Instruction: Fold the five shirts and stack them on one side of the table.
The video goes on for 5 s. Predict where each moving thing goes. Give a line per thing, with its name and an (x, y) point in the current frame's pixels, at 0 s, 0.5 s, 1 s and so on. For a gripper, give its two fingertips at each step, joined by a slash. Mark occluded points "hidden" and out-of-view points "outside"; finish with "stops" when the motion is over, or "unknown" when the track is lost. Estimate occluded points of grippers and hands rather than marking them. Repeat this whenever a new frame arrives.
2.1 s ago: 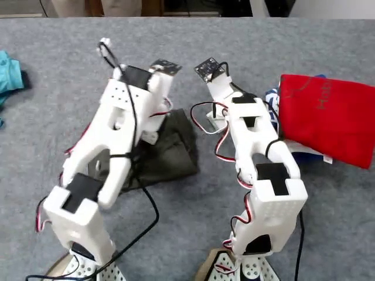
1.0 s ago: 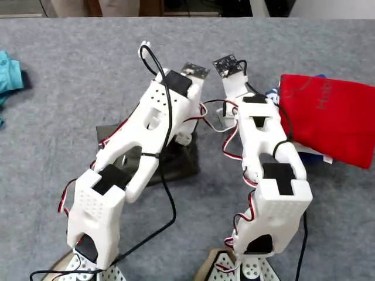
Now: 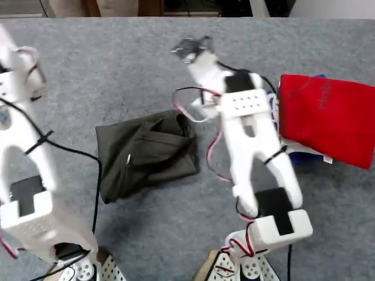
left gripper: (22, 105)/(40, 95) (50, 121)/(68, 114) (60, 132)/(78, 126) (44, 136)/(62, 129) (39, 138)/(56, 131) (40, 139)/(57, 131) stops
right gripper: (218, 111)/(205, 119) (192, 118)/(182, 127) (173, 121)/(163, 131) (161, 117)/(153, 126) (157, 122)/(150, 130) (158, 134)/(153, 140) (158, 146)/(155, 150) (182, 154)/(175, 162) (154, 133)/(146, 142) (157, 155)/(154, 158) (183, 175)/(180, 179)

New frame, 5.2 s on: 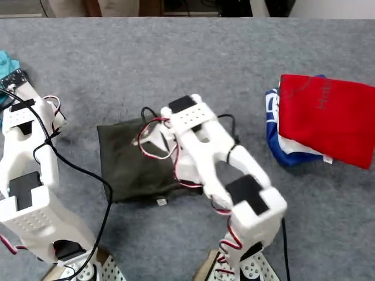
left gripper: (41, 140)/(57, 132) (41, 140)/(57, 132) (42, 138)/(59, 130) (71, 129)/(87, 126) (97, 137)/(109, 137) (92, 138)/(103, 136) (66, 139)/(77, 135) (35, 140)/(46, 136) (47, 184)/(57, 180) (60, 200)/(69, 197) (60, 200)/(69, 197)
right gripper: (193, 184)/(190, 187) (192, 141)/(183, 150) (185, 116)/(178, 123) (191, 114)/(184, 120) (205, 146)/(197, 153) (214, 164)/(206, 170) (234, 175)/(226, 182) (258, 188)/(249, 195) (215, 161)/(201, 165) (189, 159)/(172, 158) (181, 158)/(172, 157)

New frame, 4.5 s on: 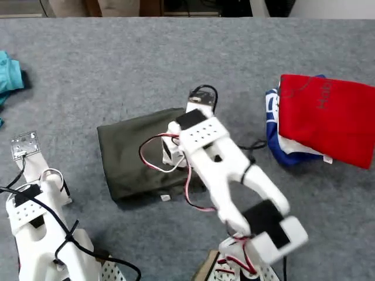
olive green shirt: (152, 155) (151, 154) (152, 153) (158, 145) (235, 113) (298, 101) (320, 103) (324, 107) (327, 108) stops
red shirt: (329, 117) (329, 117) (329, 117) (329, 117) (329, 117) (331, 118) (333, 121) (334, 123) stops
right gripper: (189, 159)/(172, 158) (181, 158)/(172, 157) (182, 154)/(178, 153) (188, 125)/(184, 125) (260, 92)/(256, 91) (329, 89)/(325, 87) (360, 98)/(357, 95) (371, 110)/(368, 107) (374, 111)/(374, 108) (374, 109)/(374, 106) (374, 118)/(371, 111)

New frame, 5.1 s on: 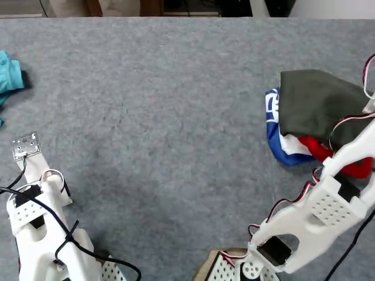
turquoise printed shirt: (3, 82) (3, 82) (3, 82) (4, 84) (4, 86) (9, 92) (16, 100) (25, 107) (34, 115) (41, 121) (41, 121)
left gripper: (60, 200)/(69, 197) (33, 186)/(43, 180) outside outside outside outside (1, 116)/(5, 113) (24, 131)/(28, 129) (52, 150)/(57, 149) (75, 165)/(81, 165) (76, 165)/(81, 165)
right gripper: (374, 120)/(370, 112) (372, 111)/(360, 104) (270, 97)/(255, 95) (258, 95)/(244, 94) (255, 136)/(241, 139) (254, 170)/(241, 174) (255, 199)/(242, 205) (255, 209)/(242, 214) (255, 213)/(241, 219) (254, 217)/(241, 222) (254, 217)/(241, 222)

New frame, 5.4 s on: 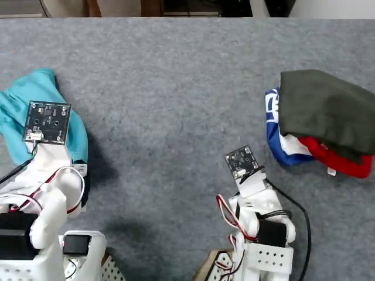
turquoise printed shirt: (41, 121) (41, 121) (42, 119) (77, 142) (92, 150) (92, 150) (92, 150) (97, 147) (101, 144) (128, 133) (170, 118)
left gripper: (76, 165)/(81, 165) (76, 165)/(81, 165) (87, 149)/(92, 150) (148, 156)/(154, 158) (50, 124)/(67, 112) (1, 174)/(13, 168) (0, 192)/(3, 181) (0, 195)/(4, 184) (0, 197)/(4, 187) (37, 190)/(43, 184) (98, 175)/(106, 177)
right gripper: (254, 217)/(241, 222) (254, 217)/(241, 222) (254, 217)/(241, 222) (254, 217)/(241, 222) (257, 194)/(244, 200) (213, 135)/(200, 144) (112, 120)/(103, 134) (120, 114)/(114, 124) (128, 109)/(124, 114) (172, 103)/(169, 106) (241, 97)/(237, 100)

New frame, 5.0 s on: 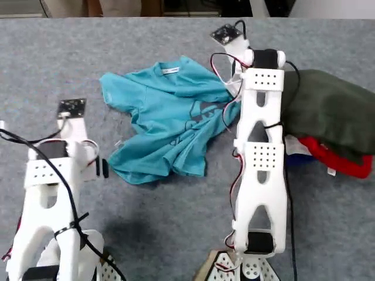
turquoise printed shirt: (170, 118) (170, 119) (170, 119) (170, 119) (170, 119) (169, 119) (164, 120) (150, 130) (137, 148) (126, 157) (127, 157)
left gripper: (98, 175)/(106, 177) (105, 162)/(113, 162) (109, 156)/(119, 157) (109, 158)/(120, 160) (110, 156)/(120, 158) (107, 155)/(111, 156) (79, 152)/(83, 153) (39, 157)/(44, 155) (21, 149)/(25, 148) (12, 146)/(19, 145) (13, 150)/(23, 148)
right gripper: (241, 97)/(237, 100) (240, 104)/(237, 107) (238, 107)/(235, 109) (238, 107)/(235, 109) (238, 107)/(235, 109) (238, 107)/(235, 109) (238, 109)/(234, 112) (239, 129)/(236, 132) (236, 168)/(231, 175) (220, 151)/(213, 162) (202, 114)/(193, 126)

